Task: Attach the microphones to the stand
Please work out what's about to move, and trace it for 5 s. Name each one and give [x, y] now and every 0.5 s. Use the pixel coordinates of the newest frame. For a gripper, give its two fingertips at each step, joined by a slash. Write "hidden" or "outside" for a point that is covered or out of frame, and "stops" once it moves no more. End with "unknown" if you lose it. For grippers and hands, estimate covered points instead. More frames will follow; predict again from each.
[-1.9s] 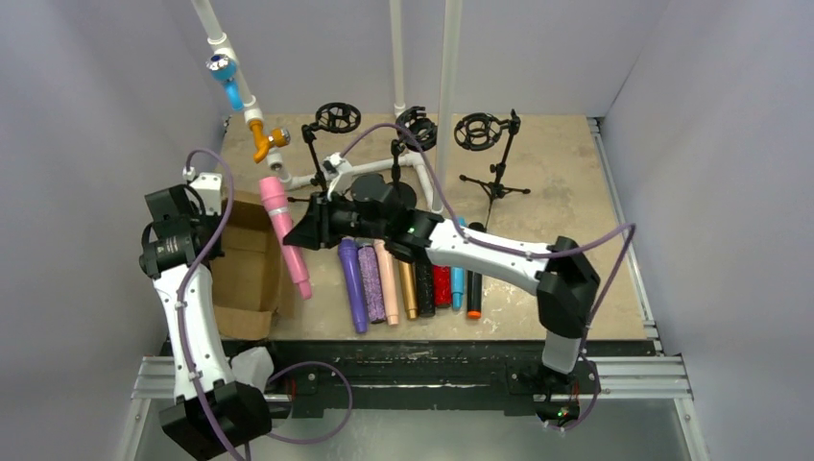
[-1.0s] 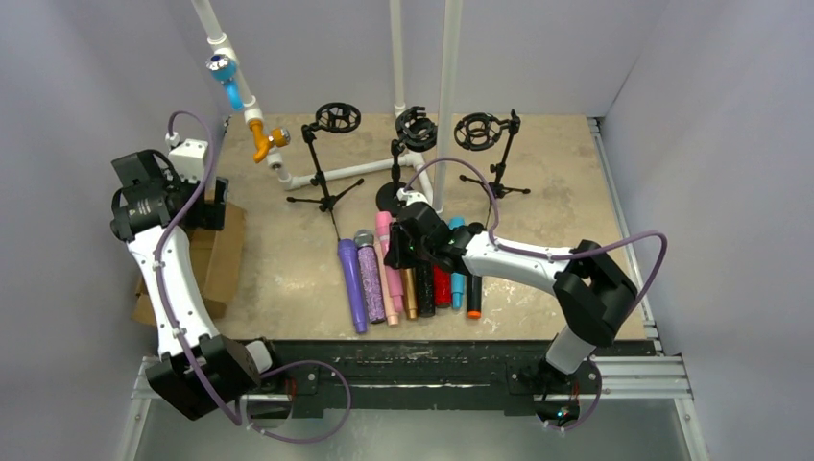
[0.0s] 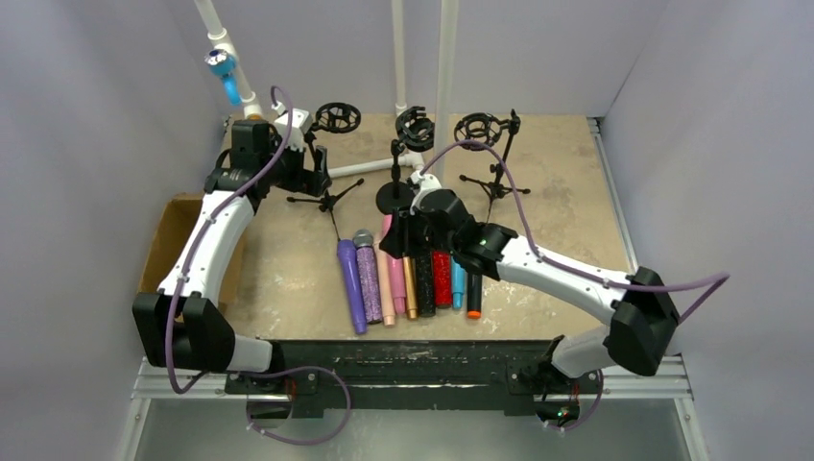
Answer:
black tripod microphone stand: [326, 166] [326, 166] [324, 162] [316, 171] [300, 201] [297, 212] [298, 214] [300, 217] [302, 221] stops
robot's left gripper: [297, 171]/[330, 181] [309, 156]/[334, 164] [320, 156]/[332, 160] [308, 168]/[320, 174] [288, 190]/[297, 195] [275, 189]/[299, 203] [269, 163]/[299, 183] [284, 173]/[294, 184] [287, 187]/[291, 195] [289, 190]/[293, 206] [274, 151]/[298, 185]
robot's right gripper: [381, 244]/[394, 241] [394, 246]/[400, 244] [398, 249]/[401, 248] [400, 248]/[401, 247] [401, 250]/[402, 249] [401, 250]/[402, 249] [401, 250]/[402, 249] [402, 251]/[403, 250] [400, 250]/[401, 250] [399, 253]/[400, 252] [393, 251]/[400, 247]

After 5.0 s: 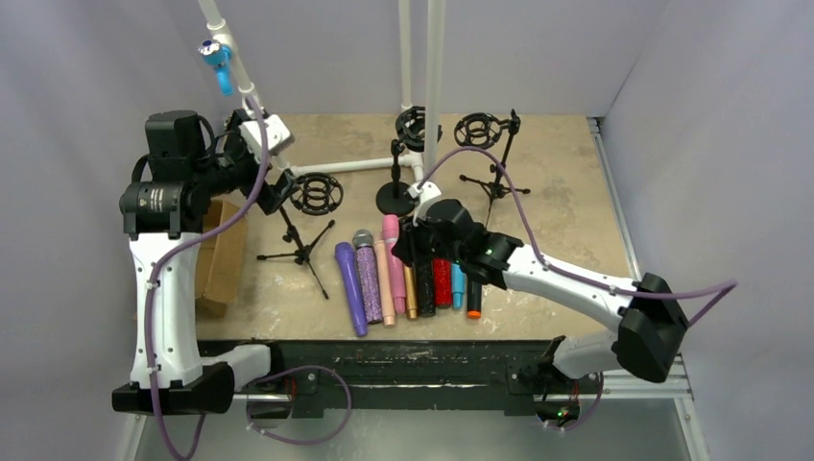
glittery purple microphone with silver head: [370, 276] [370, 276] [369, 276] [366, 276] [363, 276] [363, 276] [371, 275] [387, 232] [337, 158] [313, 161] [312, 163]
robot's left gripper: [273, 150]/[299, 185] [262, 183]/[301, 200] [246, 186]/[289, 198] [239, 189]/[283, 199] [237, 188]/[281, 199] [235, 187]/[280, 198] [237, 183]/[282, 195] [268, 184]/[304, 202] [310, 193]/[328, 214] [325, 191]/[340, 214] [322, 197]/[329, 207]
robot's right gripper: [391, 251]/[399, 247] [359, 260]/[372, 253] [361, 263]/[377, 256] [355, 268]/[371, 261] [350, 269]/[364, 263] [346, 274]/[362, 267] [357, 270]/[371, 265] [372, 223]/[388, 220] [324, 143]/[342, 139] [298, 154]/[316, 148] [289, 168]/[315, 152]

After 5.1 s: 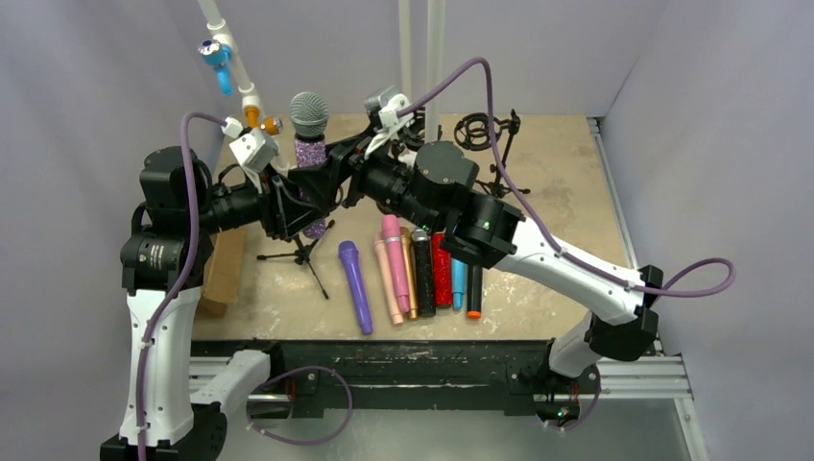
glittery purple microphone with silver head: [312, 163] [314, 178] [328, 158] [335, 123] [327, 135] [327, 137] [324, 138] [325, 140] [326, 144] [319, 155] [318, 166]
robot's left gripper: [321, 198]/[328, 208] [322, 211]/[329, 223] [289, 180]/[316, 216] [259, 187]/[283, 207] [268, 194]/[279, 205] [270, 196]/[280, 205] [271, 191]/[284, 202] [278, 194]/[286, 202] stops
robot's right gripper: [289, 170]/[317, 148] [287, 181]/[299, 167] [305, 155]/[319, 141] [313, 109]/[331, 99] [306, 129]/[322, 119] [305, 132]/[321, 122] [298, 138]/[312, 125] [302, 140]/[316, 127] [300, 145]/[315, 132] [296, 155]/[312, 142] [298, 163]/[313, 152]

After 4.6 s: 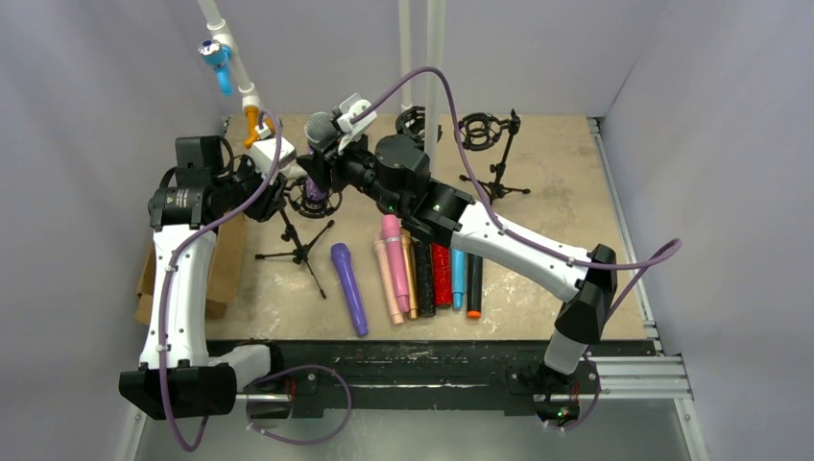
black tripod microphone stand: [301, 228] [301, 228] [299, 223] [296, 211] [294, 201] [296, 196] [300, 199] [303, 211] stops
glittery purple microphone with silver head: [319, 158] [317, 169] [315, 173] [312, 161] [308, 144] [312, 133] [323, 136] [321, 150] [320, 162] stops
robot's left gripper: [278, 195]/[286, 202] [279, 194]/[287, 202] [279, 193]/[288, 200] [276, 179]/[285, 186] [264, 166]/[274, 172] [273, 154]/[283, 159] [291, 154]/[300, 159] [285, 171]/[294, 176] [286, 184]/[294, 188] [296, 216]/[297, 217] [282, 208]/[298, 214]
robot's right gripper: [296, 158]/[312, 145] [298, 165]/[313, 155] [297, 176]/[313, 165] [298, 195]/[329, 171] [366, 147]/[401, 132] [391, 179]/[421, 168] [381, 188]/[409, 179] [379, 166]/[406, 161] [385, 162]/[388, 161] [370, 159]/[370, 159] [366, 169]/[374, 166]

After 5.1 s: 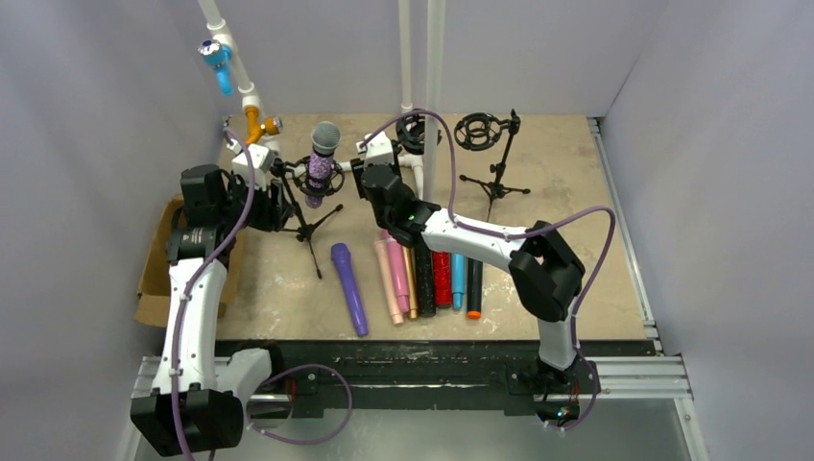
pink microphone: [397, 262] [397, 262] [397, 262] [397, 262] [397, 263] [396, 267] [390, 287] [390, 299] stops
black tripod microphone stand: [307, 209] [307, 209] [307, 209] [307, 207] [308, 205] [312, 200] [316, 195] [327, 188] [327, 185] [326, 178] [326, 176]
glittery purple microphone with silver head: [320, 164] [320, 164] [320, 164] [320, 163] [323, 160] [329, 156] [336, 151] [356, 150] [355, 144] [343, 134] [340, 131]
peach microphone: [388, 281] [388, 281] [388, 281] [388, 281] [388, 281] [384, 283] [368, 293] stops
gold microphone: [408, 273] [408, 273] [408, 273] [408, 273] [408, 273] [408, 275] [408, 290] [407, 302] stops
black round-base microphone stand: [404, 166] [404, 162] [404, 165] [403, 163] [397, 167] [386, 182] [385, 200] [389, 208] stops
robot's left gripper: [275, 203]/[292, 208] [275, 201]/[289, 204] [289, 205]/[301, 210] [295, 208]/[305, 214] [299, 205]/[306, 210] [307, 197]/[310, 199] [315, 190]/[317, 192] [329, 183]/[330, 185] [326, 181]/[328, 182] [321, 211]/[327, 213] [320, 207]/[327, 210]
robot's right gripper: [365, 169]/[383, 164] [376, 161]/[396, 157] [381, 167]/[406, 165] [388, 156]/[411, 156] [389, 163]/[396, 162] [370, 183]/[377, 182] [371, 204]/[379, 201] [377, 210]/[384, 207] [370, 214]/[394, 204] [347, 177]/[381, 160] [355, 180]/[385, 164]

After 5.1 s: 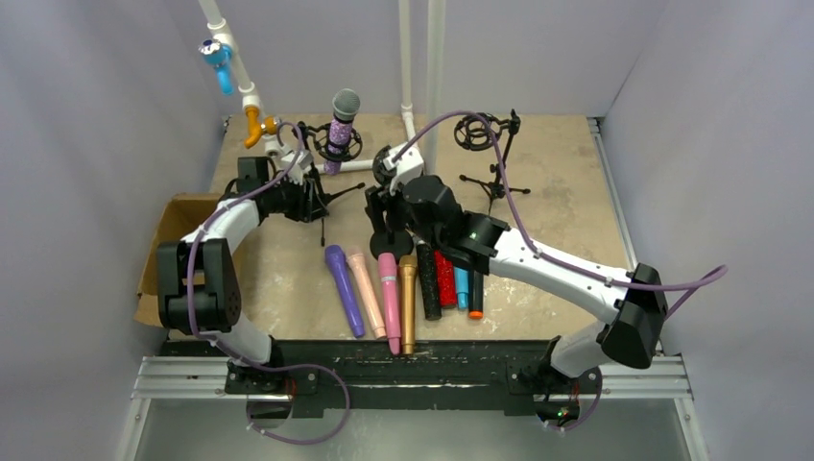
pink microphone: [390, 302] [390, 302] [390, 303] [395, 298] [380, 267] [341, 184] [317, 169] [324, 162] [309, 166] [294, 174] [298, 173]
robot's left gripper: [320, 210]/[328, 213] [308, 225]/[327, 235] [294, 222]/[318, 235] [292, 222]/[318, 236] [291, 211]/[321, 226] [313, 202]/[332, 219] [321, 197]/[334, 218] [322, 193]/[333, 213] [326, 197]/[333, 218] [327, 210]/[330, 217] [323, 208]/[327, 217]
robot's right gripper: [366, 208]/[392, 194] [373, 279]/[393, 269] [380, 290]/[397, 283] [383, 289]/[395, 284] [369, 258]/[381, 252] [330, 175]/[344, 168] [298, 157]/[313, 149] [306, 149]/[322, 141] [292, 153]/[309, 146] [278, 172]/[293, 162] [287, 167]/[307, 150]

